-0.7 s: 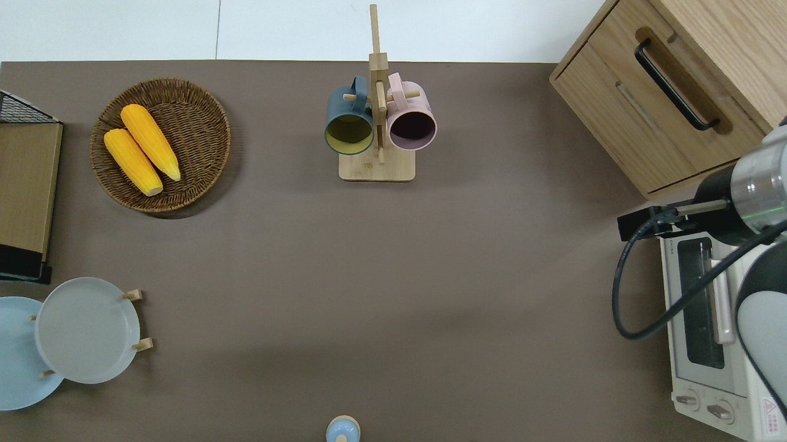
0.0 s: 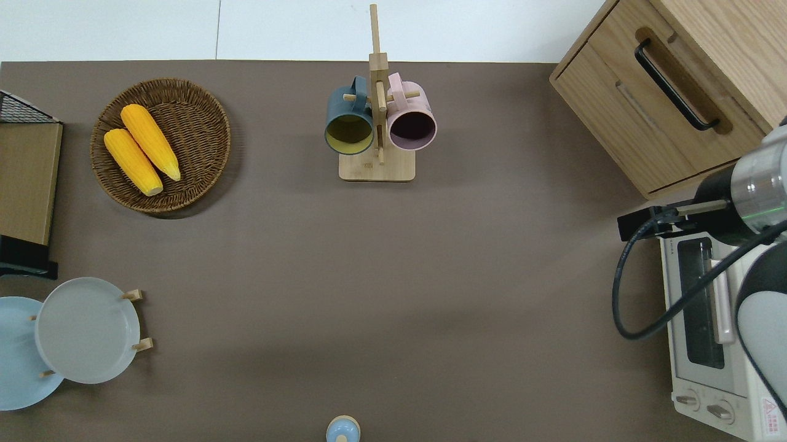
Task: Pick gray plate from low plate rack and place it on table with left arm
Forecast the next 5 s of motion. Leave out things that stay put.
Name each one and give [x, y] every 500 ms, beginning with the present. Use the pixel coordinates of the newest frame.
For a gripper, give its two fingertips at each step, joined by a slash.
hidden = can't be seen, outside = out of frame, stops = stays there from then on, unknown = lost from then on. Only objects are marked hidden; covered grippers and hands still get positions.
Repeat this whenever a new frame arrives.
gray plate: [87, 330] [87, 330] [87, 330] [88, 330] [89, 329] [91, 328] [79, 324] [66, 319] [112, 310] [179, 305] [209, 301]
robot's left gripper: [52, 273]/outside [65, 267]/outside [75, 295]/[6, 304] [80, 330]/[13, 335] [78, 336]/[23, 341] [59, 336]/[51, 337] [54, 334]/[46, 336] [25, 328]/[17, 329] [69, 321]/[62, 323] [149, 312]/[144, 314] [177, 311]/[171, 313]

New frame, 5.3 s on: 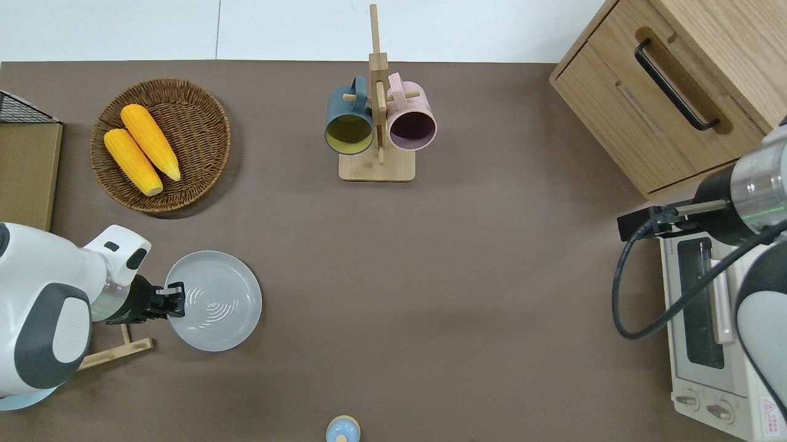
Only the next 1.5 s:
gray plate: [213, 301] [232, 297] stops
robot's left gripper: [182, 311]/[174, 314] [210, 301]/[166, 318] [170, 277]/[117, 290] [118, 267]/[56, 281]

